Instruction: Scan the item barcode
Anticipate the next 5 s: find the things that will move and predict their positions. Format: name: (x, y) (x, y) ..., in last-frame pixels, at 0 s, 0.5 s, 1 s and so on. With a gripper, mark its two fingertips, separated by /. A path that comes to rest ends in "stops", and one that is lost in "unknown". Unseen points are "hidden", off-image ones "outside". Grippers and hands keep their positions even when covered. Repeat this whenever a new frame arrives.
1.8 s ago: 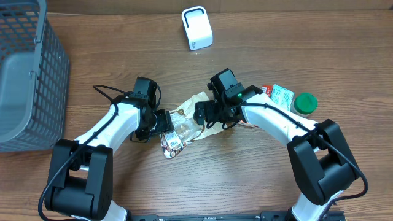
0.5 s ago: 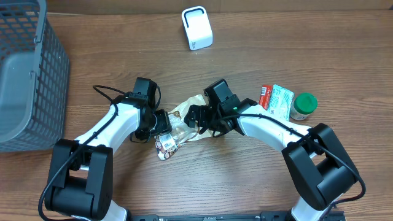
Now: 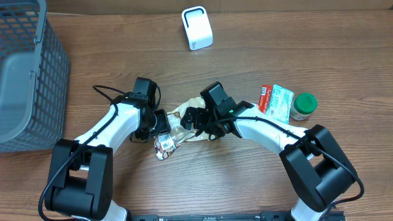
cream and brown snack pouch: (182, 126) (178, 126) (171, 128) (175, 127) (178, 126) (177, 127) (172, 128) (168, 130) stops
robot's left gripper: (155, 133)/(168, 129) (153, 133)/(165, 129) (148, 131)/(162, 127) (148, 130)/(162, 127) (148, 131)/(162, 127) (148, 131)/(162, 127) (147, 131)/(161, 127) (147, 131)/(161, 127) (143, 129)/(161, 124) (129, 100)/(150, 94) (97, 100)/(126, 89)
robot's right gripper: (182, 124)/(205, 128) (176, 127)/(193, 130) (171, 134)/(185, 136) (180, 118)/(198, 122) (183, 111)/(205, 114) (182, 116)/(204, 117) (173, 127)/(189, 128) (170, 130)/(182, 132) (175, 132)/(179, 133) stops

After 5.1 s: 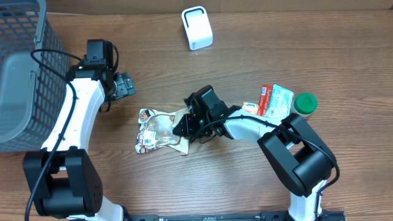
cream and brown snack pouch: (167, 130) (167, 130) (171, 90) (175, 50) (179, 10) hidden (200, 4) (199, 10) (197, 17) (192, 14) (197, 28)
robot's right gripper: (176, 133)/(179, 133) (176, 132)/(179, 133) (182, 107)/(186, 107) (194, 49)/(200, 45) (203, 15)/(208, 9) (199, 3)/outside outside (203, 10)/(206, 6) (202, 22)/(205, 18) (196, 20)/(199, 17) (211, 15)/(216, 12)

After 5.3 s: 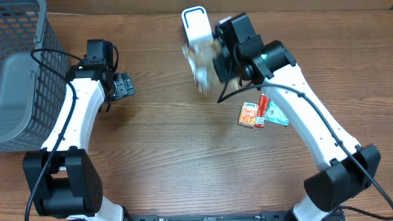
cream and brown snack pouch: (209, 65) (222, 98) (225, 111) stops
robot's right gripper: (224, 73)/(229, 71) (237, 99)/(242, 98) (230, 105)/(258, 98) (230, 105)/(258, 98) (230, 104)/(258, 98) (228, 102)/(257, 95) (245, 88)/(281, 78) (285, 116)/(326, 104) (284, 123)/(322, 110) (273, 127)/(308, 113) (260, 132)/(289, 122)

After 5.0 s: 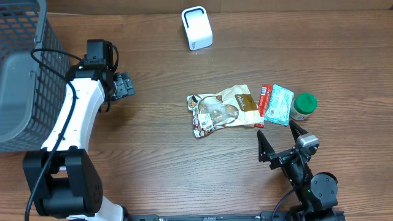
robot's left gripper: (97, 100)/(126, 89) (97, 100)/(126, 89) (97, 100)/(126, 90) (97, 100)/(126, 90) (69, 85)/(104, 69) (24, 118)/(68, 98) (50, 151)/(89, 134) (45, 142)/(83, 132) (60, 124)/(99, 125) (91, 125)/(122, 120) (99, 130)/(132, 128)

